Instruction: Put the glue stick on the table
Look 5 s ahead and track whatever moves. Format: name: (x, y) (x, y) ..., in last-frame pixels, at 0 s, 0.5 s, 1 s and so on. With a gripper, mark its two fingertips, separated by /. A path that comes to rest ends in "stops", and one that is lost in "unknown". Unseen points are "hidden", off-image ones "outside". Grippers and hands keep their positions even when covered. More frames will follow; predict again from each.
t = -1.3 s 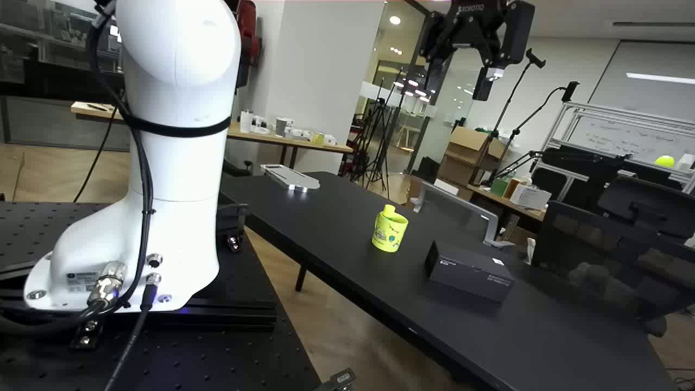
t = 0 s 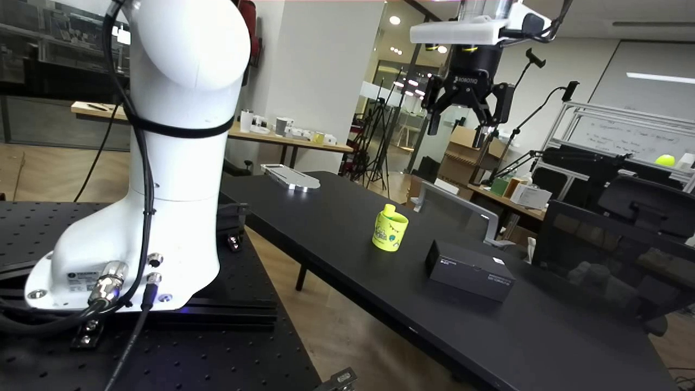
green and yellow glue stick: (384, 226) (384, 226) (384, 226) (384, 226) (384, 226) (385, 226) (387, 220) (417, 193) (450, 219) (500, 291) (536, 322)
gripper: (476, 147)/(434, 137) (430, 173)/(399, 165) (418, 186)/(390, 177) (412, 191)/(384, 182) (406, 206)/(378, 199) (398, 214)/(383, 209) (398, 206)/(389, 202) (430, 178)/(420, 174) (467, 198)/(453, 193) (518, 268)/(500, 260) (615, 350)/(588, 335)

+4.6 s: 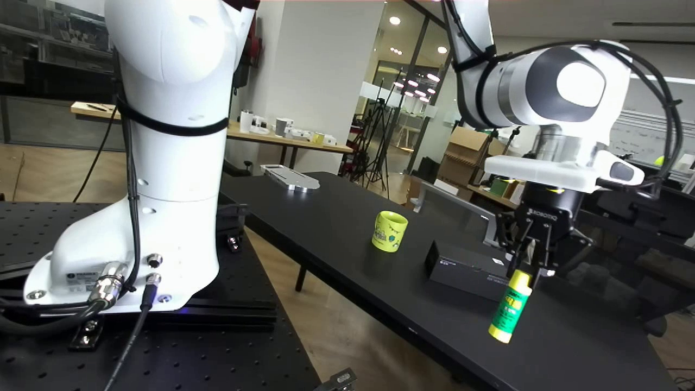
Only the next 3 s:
green and yellow glue stick: (510, 306) (542, 326) (574, 347) (598, 362) (590, 358) (582, 354) (577, 351)
gripper: (533, 284)/(513, 275) (634, 366)/(605, 349) (647, 379)/(617, 361) (622, 333)/(598, 320) (593, 324)/(577, 311) (599, 342)/(583, 328) (626, 340)/(589, 312)

